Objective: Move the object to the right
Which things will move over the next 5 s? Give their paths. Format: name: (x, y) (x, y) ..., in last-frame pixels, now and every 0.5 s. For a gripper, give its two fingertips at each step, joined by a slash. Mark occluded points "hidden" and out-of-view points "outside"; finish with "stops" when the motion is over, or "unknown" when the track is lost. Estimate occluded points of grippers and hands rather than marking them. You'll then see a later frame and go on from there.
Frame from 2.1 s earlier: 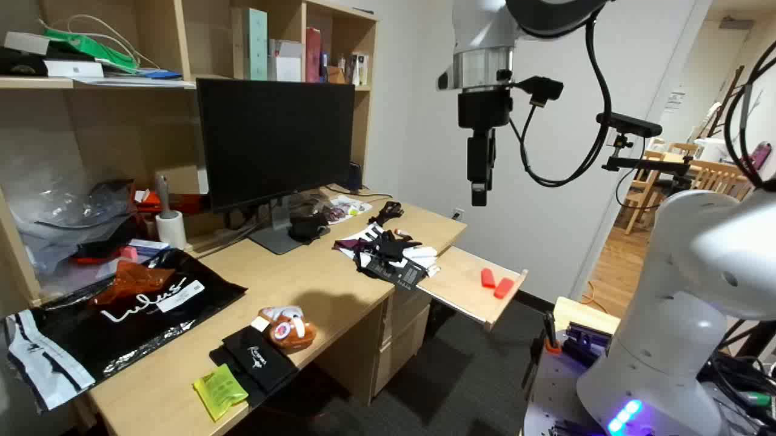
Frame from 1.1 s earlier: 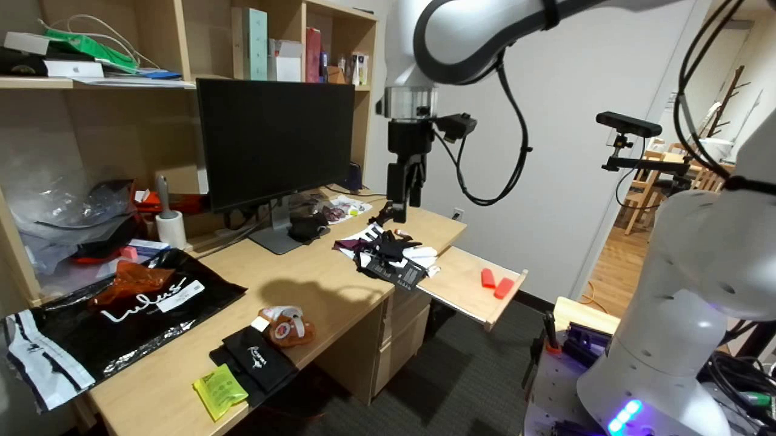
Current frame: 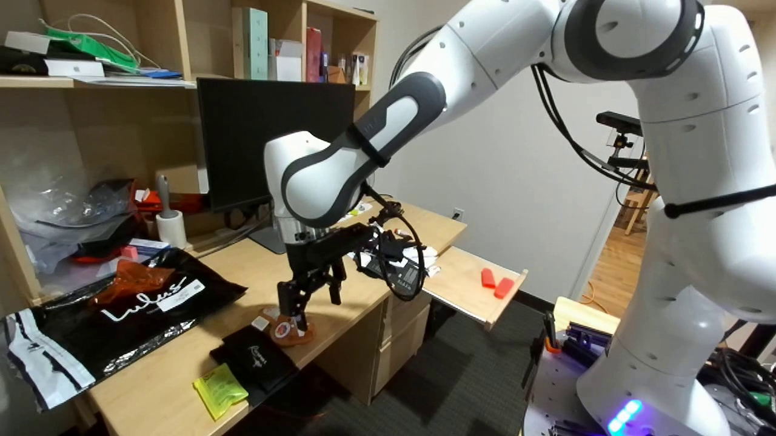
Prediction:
orange plastic bag with white contents: (286, 328) (286, 328) (286, 328) (286, 328) (287, 330) (295, 323) (316, 293) (338, 264) (366, 247) (394, 231) (420, 217)
gripper: (336, 303)/(305, 327) (334, 304)/(303, 327) (334, 291)/(303, 312) (313, 300)/(281, 319) (301, 311)/(266, 327) (295, 325)/(273, 337) (291, 307)/(285, 310) (338, 263)/(335, 265) (413, 224)/(411, 225) (413, 224)/(411, 225) (421, 220)/(419, 221)

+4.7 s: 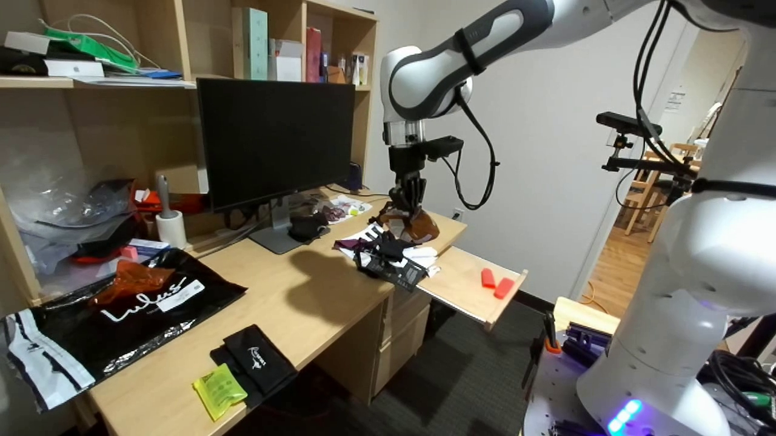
orange plastic bag with white contents: (407, 224) (431, 210) (440, 203) (434, 200) (425, 201) (426, 206) (437, 214) (428, 210) (413, 211) (404, 215) (400, 218)
gripper: (413, 224)/(411, 225) (433, 211)/(431, 212) (443, 200)/(441, 201) (438, 200)/(437, 201) (423, 194)/(420, 194) (428, 205)/(426, 206) (440, 212)/(438, 213) (430, 207)/(428, 209) (414, 206)/(413, 208) (409, 211)/(404, 216) (411, 193)/(397, 202)

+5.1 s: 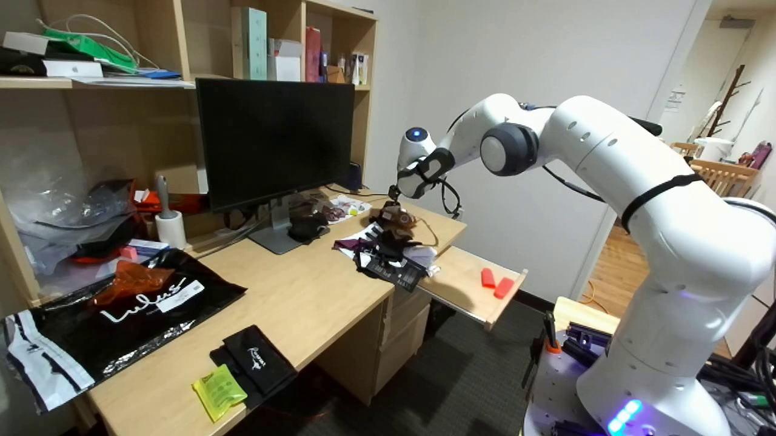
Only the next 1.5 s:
gripper: (412, 189)/(396, 199) (404, 177)/(388, 186) (394, 181)/(376, 187) (393, 193)/(375, 201)

